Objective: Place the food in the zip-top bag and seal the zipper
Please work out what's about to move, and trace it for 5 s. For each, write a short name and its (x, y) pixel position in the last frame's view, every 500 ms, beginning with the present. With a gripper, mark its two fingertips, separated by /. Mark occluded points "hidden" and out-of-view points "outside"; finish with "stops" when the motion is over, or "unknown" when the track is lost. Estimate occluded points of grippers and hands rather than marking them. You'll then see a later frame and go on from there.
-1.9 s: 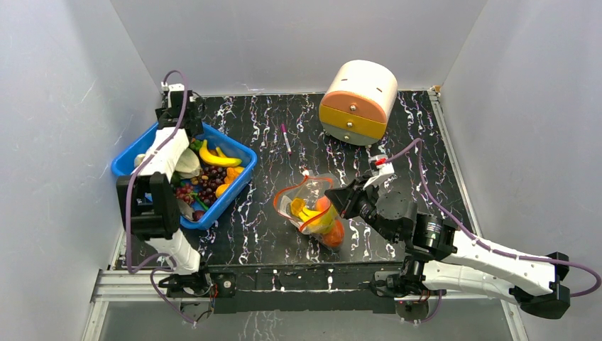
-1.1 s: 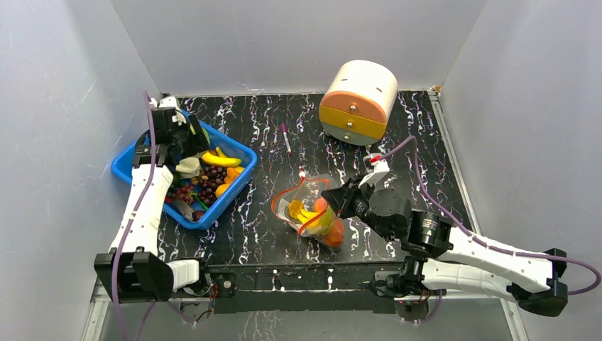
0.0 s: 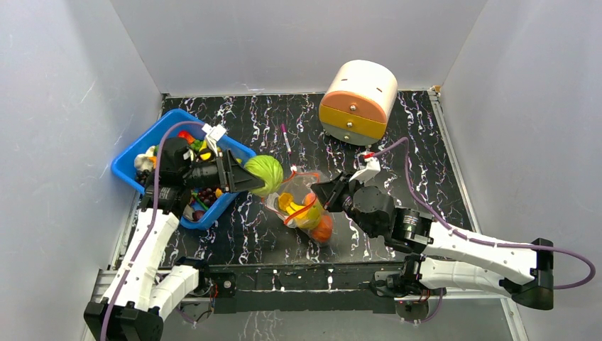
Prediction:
clear zip-top bag with orange zipper: (300, 205) (301, 207) (303, 208) (302, 209) (299, 210) (298, 214) (301, 214) (307, 213) (310, 214) (308, 217) (307, 219)
round green cabbage: (263, 175) (268, 184) (273, 192) (277, 197) (279, 200) (287, 208) (295, 213) (302, 212) (305, 214) (304, 217) (303, 220)
bunch of small yellow bananas: (304, 214) (303, 215) (303, 216) (305, 219) (303, 221) (303, 223) (309, 223) (316, 222) (320, 223) stops
orange toy fruit: (321, 228) (320, 229) (319, 230) (322, 232) (321, 232) (321, 231) (327, 230) (334, 229) stops
robot's left gripper: (258, 182)/(263, 183) (266, 195)/(270, 195) (269, 201)/(273, 199) (272, 204)/(277, 203) (272, 208)/(279, 206) (268, 207)/(279, 205) (260, 183)/(273, 185) (223, 165)/(238, 161) (199, 158)/(212, 151) stops
robot's right gripper: (313, 185)/(313, 185) (307, 186)/(307, 186) (304, 187)/(304, 187) (301, 188)/(301, 188) (296, 190)/(296, 190) (294, 191)/(294, 191) (299, 189)/(299, 189) (313, 187)/(313, 187) (315, 194)/(315, 194) stops

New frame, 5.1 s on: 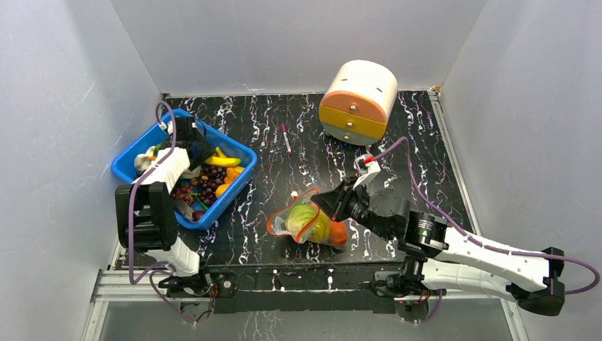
clear zip-top bag with orange zipper: (307, 219) (306, 220) (305, 220) (305, 220) (305, 220) (307, 215) (301, 210) (294, 209) (286, 208) (293, 205) (291, 207)
round green cabbage: (303, 220) (302, 221) (301, 222) (301, 222) (302, 222) (304, 217) (296, 211) (287, 209) (279, 208) stops
large yellow banana: (215, 157) (215, 157) (215, 157) (214, 157) (211, 155) (207, 148) (229, 160) (254, 178) (262, 175) (270, 180) (271, 181)
bunch of small yellow bananas: (319, 228) (318, 228) (317, 229) (317, 229) (318, 228) (319, 225) (311, 220) (301, 218) (293, 218) (299, 214) (294, 215)
orange toy fruit: (336, 234) (335, 234) (334, 234) (334, 234) (335, 233) (336, 230) (329, 225) (318, 226) (311, 225) (320, 221) (314, 225)
robot's left gripper: (200, 162)/(209, 155) (204, 160)/(212, 154) (203, 160)/(211, 153) (205, 161)/(211, 155) (193, 151)/(199, 146) (195, 146)/(201, 142) (225, 150)/(231, 149) (242, 165)/(247, 165) (247, 165)/(251, 166) (262, 168)/(266, 171) (262, 167)/(266, 172)
robot's right gripper: (312, 197)/(312, 197) (310, 197)/(310, 197) (310, 197)/(310, 197) (311, 197)/(311, 197) (312, 197)/(312, 197) (312, 190)/(312, 190) (303, 186)/(303, 186) (297, 183)/(297, 183) (290, 182)/(290, 182) (287, 178)/(287, 178) (287, 175)/(287, 175)

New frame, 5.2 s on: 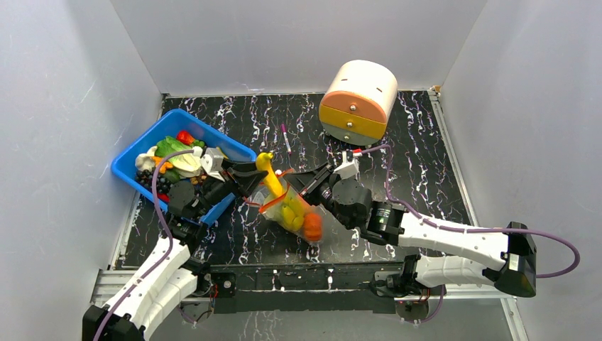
round green cabbage: (280, 205) (288, 208) (291, 209) (289, 209) (290, 205) (291, 205) (284, 208) (284, 218) (281, 220) (274, 214) (269, 209)
large yellow banana: (271, 181) (278, 196) (281, 202) (280, 202) (281, 202) (278, 205) (269, 207) (270, 215) (270, 213) (268, 202) (267, 193)
bunch of small yellow bananas: (293, 216) (297, 218) (298, 219) (297, 219) (302, 214) (301, 215) (291, 221) (295, 230) (294, 231) (287, 226) (279, 222)
orange toy fruit: (311, 226) (318, 223) (321, 222) (318, 222) hidden (314, 219) (313, 224) (317, 234) (315, 236) (308, 232) (299, 229)
robot's left gripper: (262, 165)/(267, 170) (270, 179)/(273, 186) (276, 193)/(277, 201) (276, 192)/(277, 199) (271, 199)/(272, 206) (275, 196)/(277, 205) (271, 191)/(275, 206) (268, 193)/(269, 196) (261, 181)/(262, 185) (259, 168)/(261, 172) (260, 171)/(261, 174)
robot's right gripper: (285, 175)/(285, 175) (287, 177)/(287, 177) (287, 177)/(287, 177) (285, 181)/(285, 181) (290, 178)/(290, 178) (279, 183)/(279, 183) (278, 185)/(278, 185) (281, 186)/(281, 186) (286, 192)/(286, 192) (279, 185)/(279, 185) (269, 180)/(269, 180)

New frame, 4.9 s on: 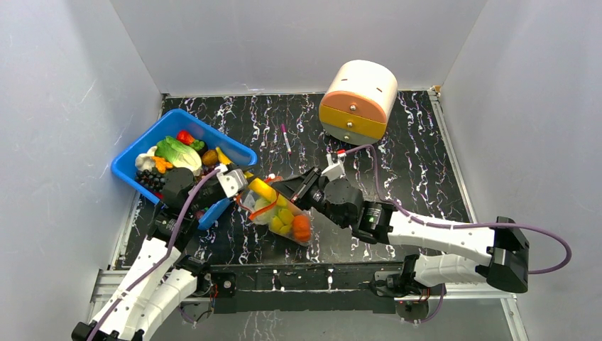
clear zip-top bag with orange zipper: (280, 212) (279, 216) (283, 216) (290, 205) (293, 213) (283, 215) (284, 222) (279, 215) (282, 211) (285, 207) (289, 203)
round green cabbage: (269, 209) (269, 212) (273, 213) (281, 205) (284, 214) (273, 216) (274, 222) (270, 221) (273, 216) (277, 211) (280, 207)
large yellow banana: (266, 192) (273, 199) (280, 203) (289, 200) (294, 207) (286, 211) (289, 216) (286, 216) (288, 211) (289, 206) (291, 200)
bunch of small yellow bananas: (281, 221) (275, 225) (282, 225) (292, 215) (295, 224) (288, 228) (289, 234) (286, 227) (290, 223) (295, 220) (300, 216)
orange toy fruit: (301, 228) (296, 234) (304, 234) (310, 219) (315, 230) (307, 229) (310, 235) (307, 222) (311, 219) (315, 217) (320, 215)
pink peach: (293, 207) hidden (307, 215) hidden (329, 212) hidden hidden hidden hidden hidden hidden
robot's left gripper: (259, 168)/(261, 172) (263, 179)/(265, 182) (264, 182)/(271, 196) (265, 191)/(271, 206) (266, 196)/(268, 207) (273, 201)/(272, 215) (275, 207)/(274, 214) (274, 208)/(274, 210) (273, 209)/(273, 211) (275, 203)/(275, 206) (264, 187)/(269, 200)
robot's right gripper: (273, 184)/(273, 184) (265, 175)/(265, 175) (267, 182)/(267, 182) (286, 179)/(286, 179) (287, 185)/(287, 185) (279, 194)/(279, 194) (273, 196)/(273, 196) (270, 198)/(270, 198) (269, 198)/(269, 198) (274, 196)/(274, 196) (282, 182)/(282, 182)

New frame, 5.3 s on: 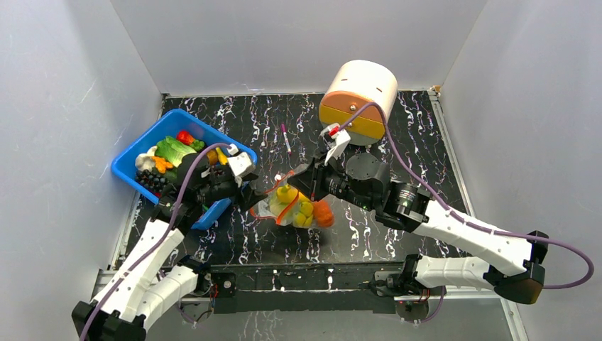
clear zip-top bag with orange zipper: (292, 201) (285, 205) (285, 199) (281, 190) (277, 182) (276, 182) (274, 183) (272, 183) (273, 184) (273, 180) (273, 178)
round green cabbage: (283, 203) (278, 206) (280, 204) (277, 194) (272, 185) (270, 184) (269, 183) (267, 180) (268, 180) stops
large yellow banana: (293, 197) (295, 200) (297, 206) (292, 202) (286, 198) (283, 197) (279, 196) (279, 193) stops
bunch of small yellow bananas: (303, 214) (296, 220) (295, 219) (288, 211) (282, 203) (280, 203) (279, 202) (273, 199) stops
orange toy fruit: (323, 214) (311, 223) (309, 221) hidden hidden hidden hidden hidden hidden hidden hidden
pink peach: hidden hidden (300, 190) (295, 177) (289, 165) (287, 164) (285, 162) (278, 154) hidden hidden hidden
robot's left gripper: (260, 178)/(268, 194) (274, 185)/(274, 185) (274, 175)/(274, 175) (274, 154)/(274, 154) (271, 155)/(271, 155) (270, 156)/(270, 156) (270, 156)/(270, 156) (270, 156)/(270, 156) (271, 156)/(271, 156) (270, 150)/(270, 150) (269, 149)/(269, 149)
robot's right gripper: (288, 179)/(288, 179) (289, 183)/(290, 183) (307, 187)/(319, 186) (295, 197)/(299, 197) (285, 197)/(291, 197) (283, 193)/(283, 193) (277, 188)/(278, 188) (271, 179)/(274, 179) (271, 169)/(274, 169) (273, 172)/(284, 170) (284, 186)/(293, 185)

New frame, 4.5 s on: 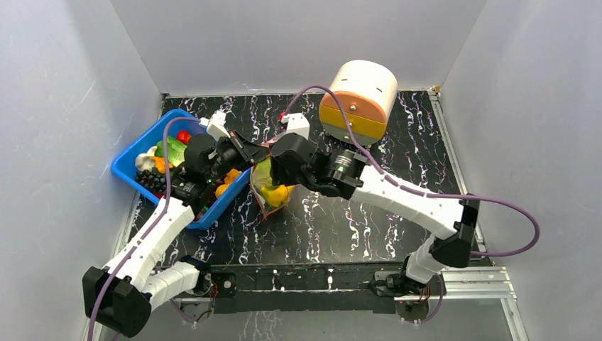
clear zip-top bag with orange zipper: (273, 180) (273, 178) (273, 175) (273, 173) (271, 182) (291, 200) (307, 210) (307, 209) (307, 209) (307, 209) (303, 204)
round green cabbage: (269, 175) (269, 175) (268, 175) (268, 175) (268, 184) (287, 207) (302, 220) (303, 219) (303, 219) (303, 219) (300, 214)
large yellow banana: (280, 191) (280, 191) (280, 191) (281, 190) (282, 197) (298, 204) (310, 206) (310, 205) (310, 205) (310, 205) (310, 200)
bunch of small yellow bananas: (273, 196) (271, 198) (270, 199) (270, 200) (275, 205) (302, 209) (322, 211) stops
pink peach: hidden hidden hidden (280, 153) (276, 165) (286, 188) (295, 201) (294, 202) (294, 202) (294, 202) (284, 200)
robot's left gripper: (270, 150)/(270, 150) (269, 149)/(269, 149) (269, 148)/(269, 148) (269, 148)/(269, 148) (264, 155)/(264, 154) (256, 165)/(265, 169) (258, 192)/(262, 210) (270, 193)/(271, 209) (277, 190)/(277, 205) (283, 201)/(283, 202) (279, 187)/(279, 188)
robot's right gripper: (273, 172)/(284, 170) (283, 187)/(292, 186) (268, 185)/(277, 186) (280, 195)/(280, 195) (282, 194)/(282, 194) (298, 189)/(298, 189) (304, 191)/(304, 191) (304, 191)/(304, 191) (303, 191)/(303, 191) (303, 190)/(303, 190) (310, 188)/(323, 177)

